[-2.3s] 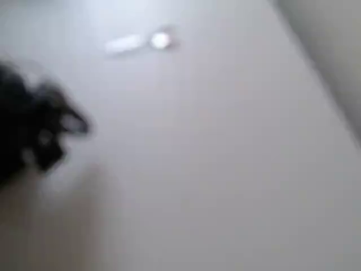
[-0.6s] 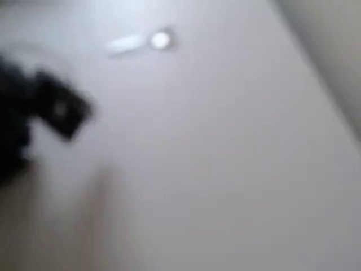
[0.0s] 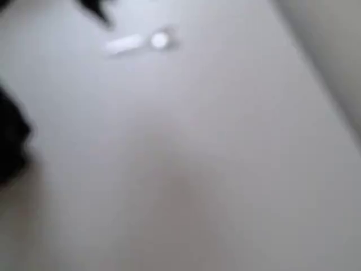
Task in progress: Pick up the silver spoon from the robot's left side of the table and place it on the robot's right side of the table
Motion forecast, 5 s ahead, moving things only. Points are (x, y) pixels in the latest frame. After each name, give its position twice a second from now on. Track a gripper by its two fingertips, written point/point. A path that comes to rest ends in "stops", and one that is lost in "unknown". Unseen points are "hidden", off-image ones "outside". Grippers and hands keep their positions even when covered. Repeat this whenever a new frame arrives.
silver spoon: (142, 42) (142, 42) (142, 43) (142, 43) (142, 48) (142, 53) (147, 24) hidden hidden (153, 124) (159, 146)
black robot gripper: (111, 27)/(109, 21) (129, 39)/(127, 27) (140, 49)/(138, 32) (143, 52)/(141, 37) (145, 54)/(144, 45) (146, 55)/(145, 50) (149, 29)/(149, 24) outside outside (151, 124)/(155, 121) (156, 150)/(162, 152)

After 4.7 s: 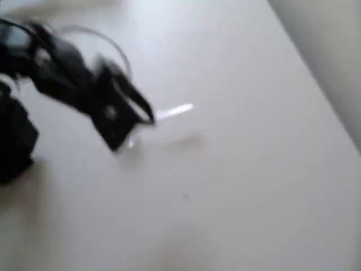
silver spoon: (153, 124) (163, 161) (163, 161) (163, 161) (163, 161) (172, 167) (180, 172) stops
black robot gripper: (151, 124)/(155, 121) (160, 167)/(168, 172) (156, 141)/(176, 151) (125, 117)/(141, 124) (151, 168)/(158, 176) (128, 121)/(133, 123) (104, 94)/(107, 91) (89, 130)/(91, 127) (89, 136)/(91, 134) stops

